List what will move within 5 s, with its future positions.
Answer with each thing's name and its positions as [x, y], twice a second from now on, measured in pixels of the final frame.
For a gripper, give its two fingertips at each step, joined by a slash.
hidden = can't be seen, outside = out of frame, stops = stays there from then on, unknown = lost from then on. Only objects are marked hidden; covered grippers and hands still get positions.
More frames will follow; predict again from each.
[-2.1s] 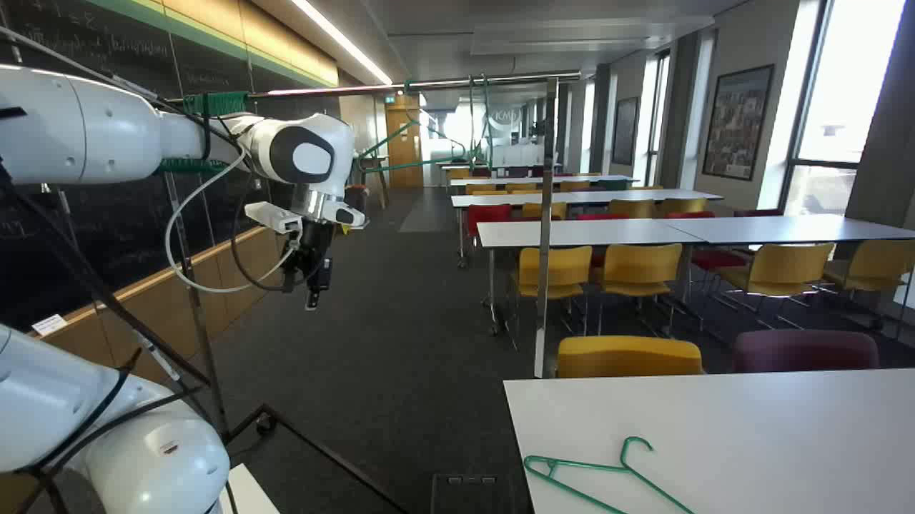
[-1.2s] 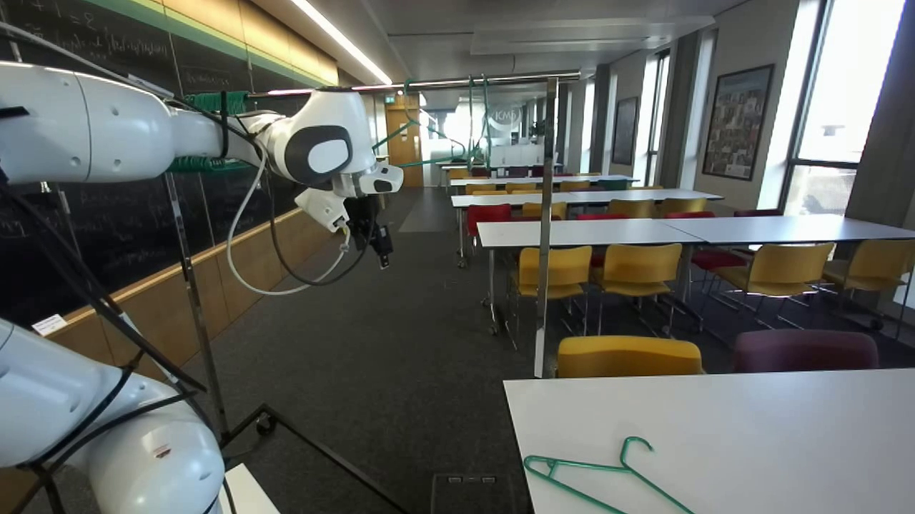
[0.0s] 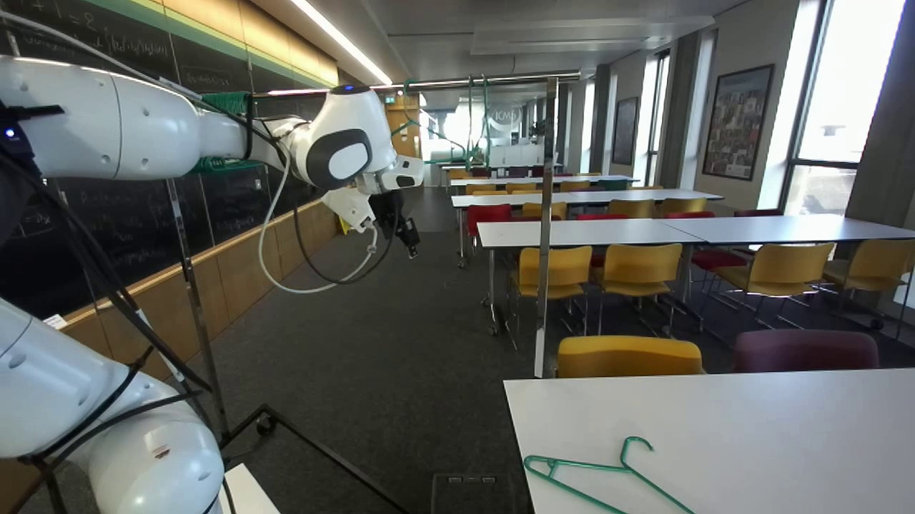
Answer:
gripper: [415, 256]/[392, 239] [480, 234]/[451, 223] [509, 211]/[476, 214] [515, 197]/[482, 202] [502, 192]/[469, 197] [505, 170]/[473, 184] [522, 161]/[494, 187] [533, 165]/[502, 182] [525, 174]/[492, 176] [526, 170]/[494, 169] [526, 170]/[500, 170]

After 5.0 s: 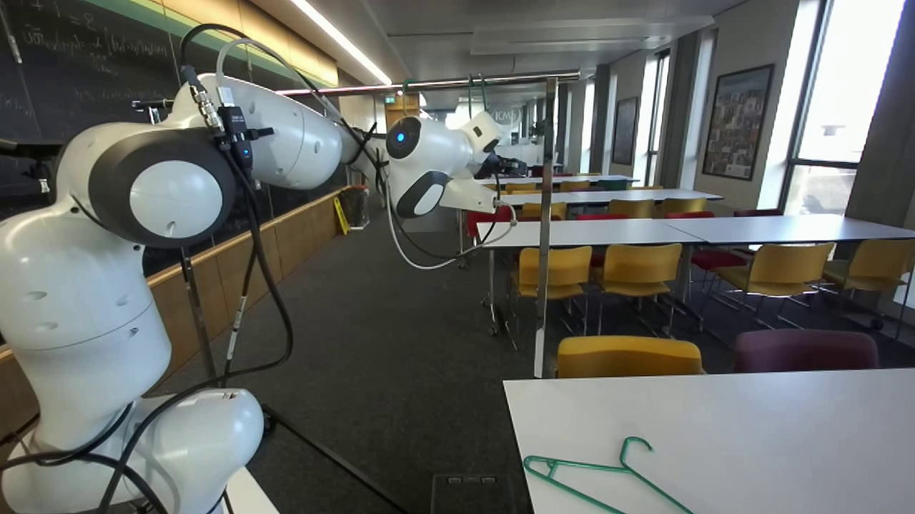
green plastic hanger: [486, 131] [487, 131] [484, 131] [480, 130] [471, 130] stops
gripper: [526, 170]/[500, 170] [521, 174]/[514, 173] [519, 175]/[519, 175] [511, 168]/[511, 168] [493, 181]/[476, 183] [476, 195]/[462, 197] [479, 182]/[461, 189] [505, 124]/[476, 141] [501, 175]/[470, 182] [475, 170]/[445, 179] [454, 143]/[427, 158]

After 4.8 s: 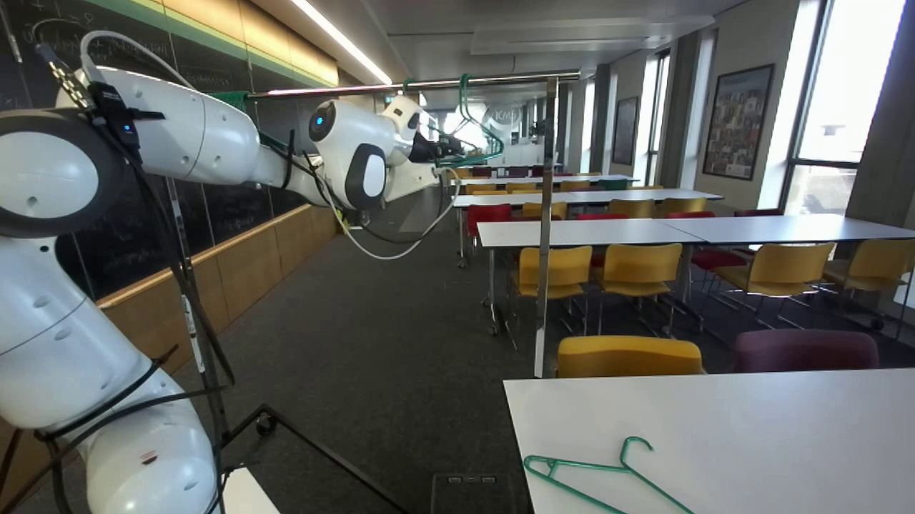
gripper: [463, 153]/[434, 165] [440, 128]/[414, 145] [436, 115]/[414, 138] [447, 145]/[426, 167] [442, 144]/[417, 159] [443, 132]/[415, 143] [444, 118]/[416, 129] [445, 141]/[416, 144] [446, 154]/[417, 146] [478, 141]/[448, 142] [487, 140]/[460, 146]

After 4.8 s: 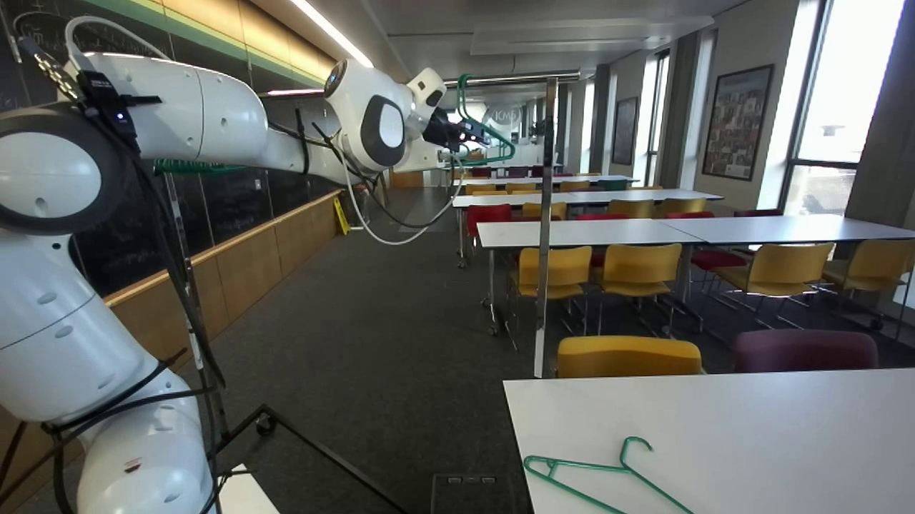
gripper: [489, 141]/[461, 147] [475, 134]/[447, 139] [458, 115]/[430, 117] [459, 124]/[431, 125] [469, 148]/[442, 148] [473, 161]/[446, 160] [494, 150]/[466, 152] [515, 146]/[487, 150] [510, 148]/[482, 151] [501, 149]/[473, 152] [494, 150]/[466, 156]

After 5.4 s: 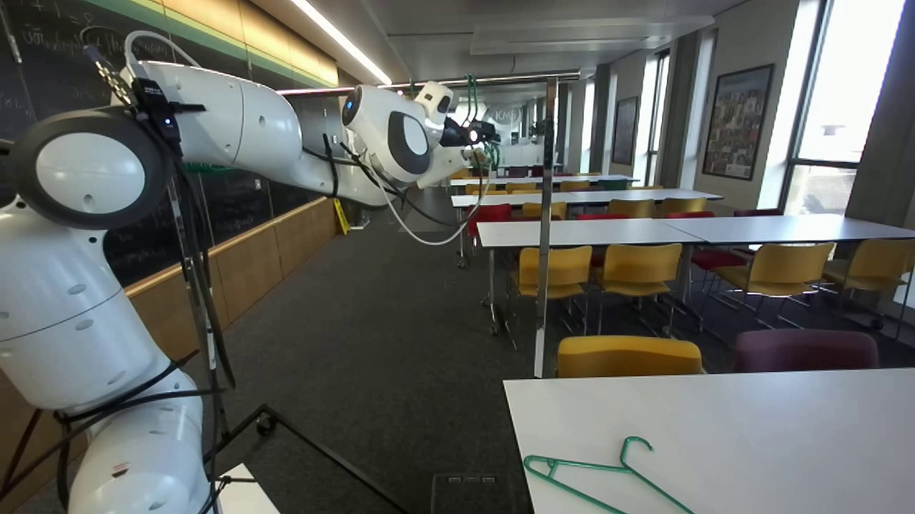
gripper: [499, 139]/[471, 155] [496, 124]/[472, 150] [498, 104]/[478, 137] [487, 99]/[471, 134] [483, 113]/[468, 148] [484, 128]/[469, 161] [485, 141]/[470, 175] [479, 145]/[464, 178] [469, 136]/[455, 169] [472, 133]/[458, 164] [473, 144]/[467, 157]

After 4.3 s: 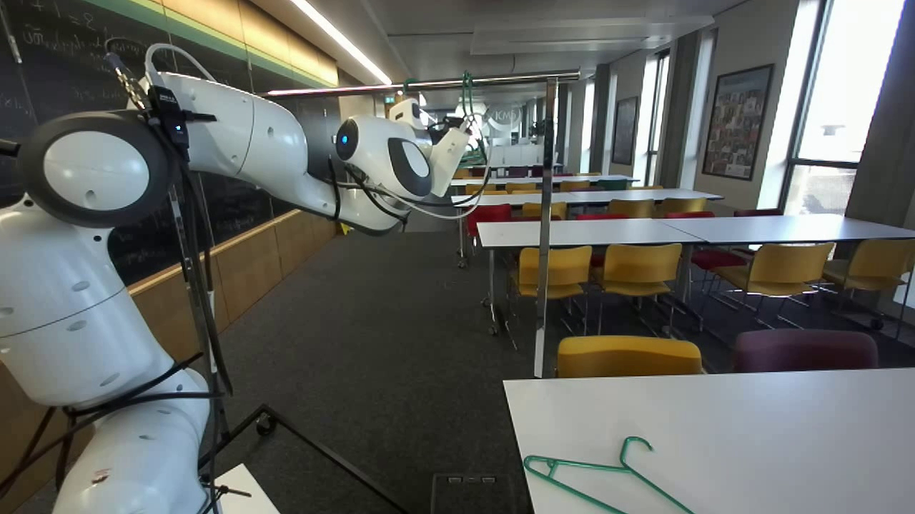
green plastic hanger: [472, 130] [470, 128] [468, 127] [468, 125] [474, 124] [477, 123] [465, 117] [470, 111] [479, 118] [485, 144] [493, 203]
green plastic hanger: [462, 130] [459, 128] [456, 126] [454, 125] [452, 126] [449, 127] [443, 128] [442, 128] stops
gripper: [470, 134]/[455, 166] [473, 139]/[463, 161] [475, 147]/[472, 153] [480, 146]/[477, 150] [488, 145]/[486, 149] [490, 143]/[488, 145] [466, 130]/[463, 132] [468, 111]/[465, 113] [474, 118]/[471, 121] [469, 143]/[466, 145] [470, 190]/[467, 192]

